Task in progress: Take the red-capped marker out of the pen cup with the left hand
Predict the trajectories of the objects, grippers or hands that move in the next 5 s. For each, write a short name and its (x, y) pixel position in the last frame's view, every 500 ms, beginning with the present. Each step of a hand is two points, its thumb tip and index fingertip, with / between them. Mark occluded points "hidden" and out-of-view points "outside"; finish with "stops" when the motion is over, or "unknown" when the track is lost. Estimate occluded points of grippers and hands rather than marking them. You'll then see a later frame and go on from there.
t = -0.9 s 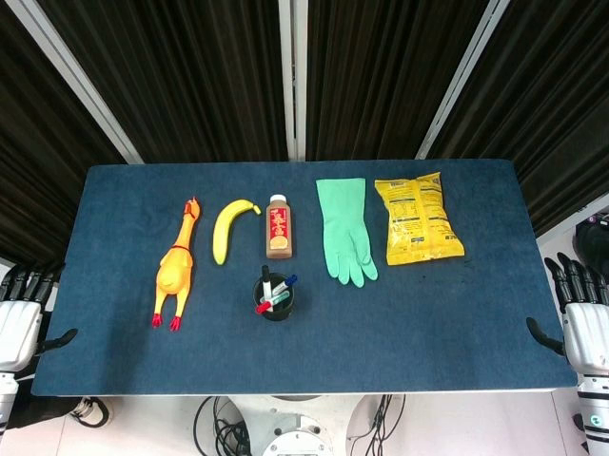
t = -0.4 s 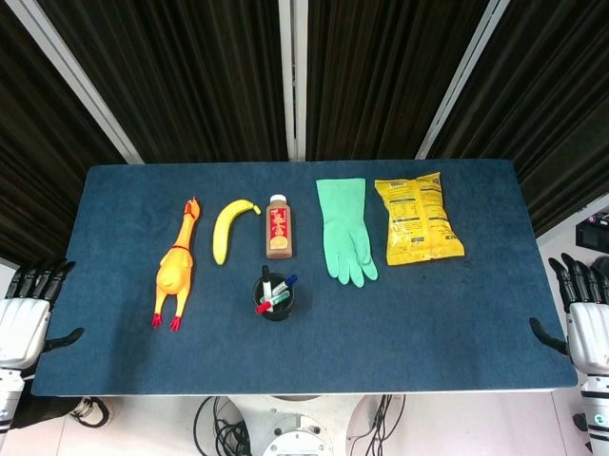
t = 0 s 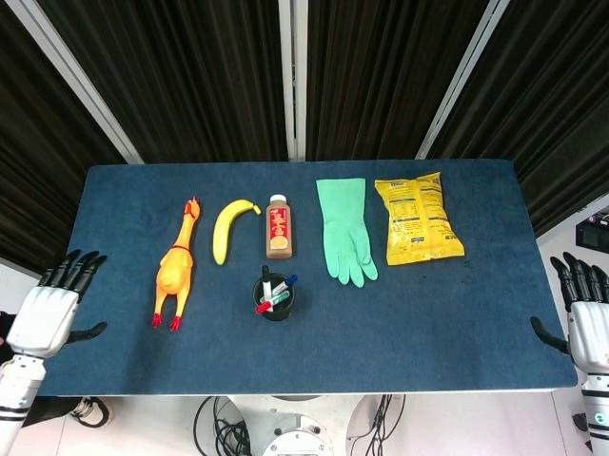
red-capped marker: (272, 302) (272, 302) (272, 302) (272, 302) (272, 302) (272, 302) (272, 302) (272, 302) (272, 302) (272, 297) (253, 281)
left hand: (107, 324)/(107, 256) (187, 317)/(209, 268) (236, 330)/(260, 289) (246, 314)/(267, 289) (258, 321)/(276, 297) (258, 317)/(274, 297) (259, 314)/(273, 297) (260, 313)/(273, 298) (260, 312)/(272, 298) (259, 309)/(270, 294) (238, 296)/(245, 281)

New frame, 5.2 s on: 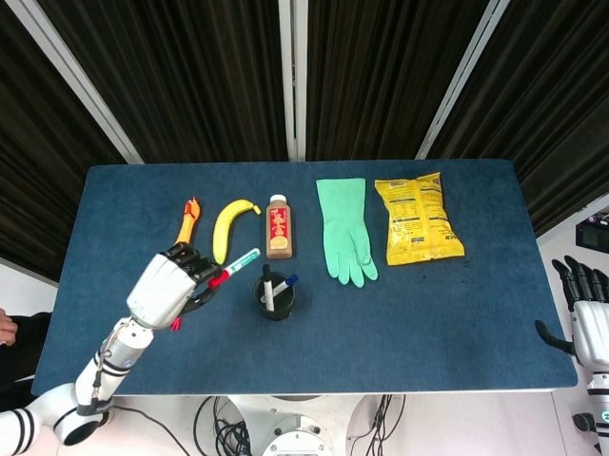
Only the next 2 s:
red-capped marker: (234, 268) (197, 283) (202, 301) (203, 321) (214, 337)
left hand: (217, 286)/(222, 272) (183, 298)/(184, 281) (187, 314)/(192, 289) (175, 322)/(186, 272) (132, 310)/(135, 255)

